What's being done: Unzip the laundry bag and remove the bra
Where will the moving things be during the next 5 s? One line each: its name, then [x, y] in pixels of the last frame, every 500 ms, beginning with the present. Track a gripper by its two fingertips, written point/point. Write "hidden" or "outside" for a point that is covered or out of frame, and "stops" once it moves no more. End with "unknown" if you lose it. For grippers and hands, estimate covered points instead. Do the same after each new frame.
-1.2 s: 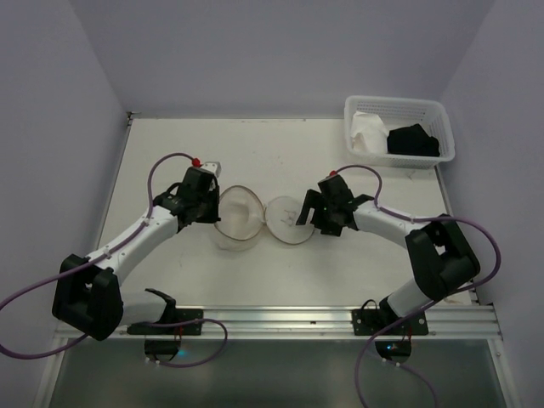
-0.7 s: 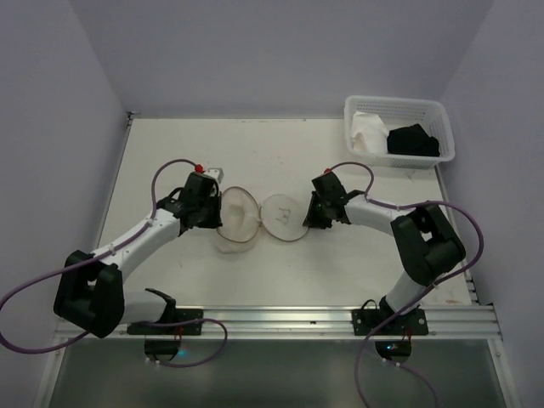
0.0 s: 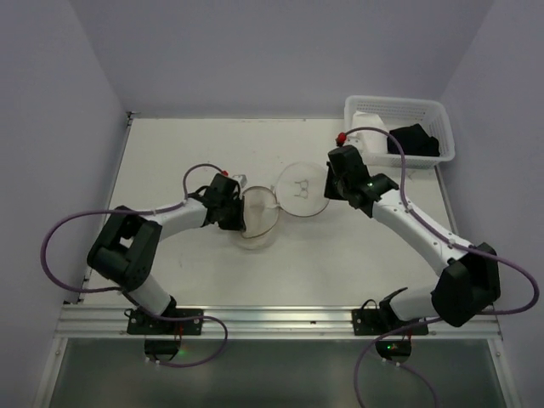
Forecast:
round white mesh laundry bag: [280, 205] [295, 199] [300, 192] [304, 189] [299, 195] [291, 202] [289, 205] [287, 206] [285, 207] stops
robot's left gripper: [245, 229]/[245, 229] [269, 220]/[270, 220] [245, 200]/[254, 199] [256, 217]/[261, 216] [264, 216]/[264, 216] [266, 209]/[266, 209] [266, 213]/[266, 213] [264, 221]/[264, 221] [262, 223]/[262, 223] [258, 224]/[262, 222] [225, 220]/[247, 213]
robot's right gripper: [329, 189]/[329, 189] [339, 177]/[339, 177] [349, 168]/[349, 168] [352, 162]/[352, 162] [344, 163]/[344, 163] [315, 171]/[315, 171] [277, 200]/[277, 199] [276, 217]/[276, 217] [279, 216]/[279, 216] [261, 231]/[273, 222] [299, 168]/[328, 162]

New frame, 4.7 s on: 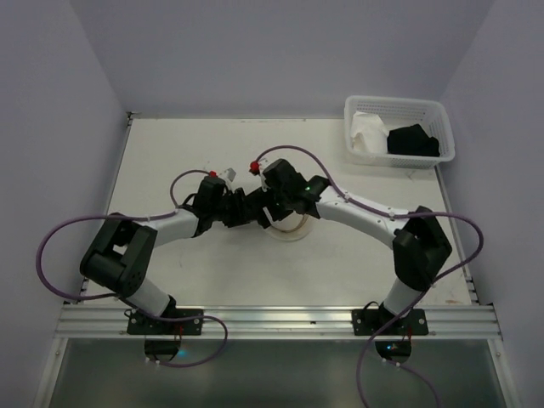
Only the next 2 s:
robot's left gripper: [251, 220]/[259, 217] [210, 217]/[234, 210] [158, 157]/[190, 149] [127, 164]/[163, 155] [137, 172]/[169, 161]
robot's right gripper: [260, 221]/[279, 208] [328, 154]/[360, 153] [394, 158]/[431, 164] [415, 173]/[453, 178] [419, 179]/[457, 185]

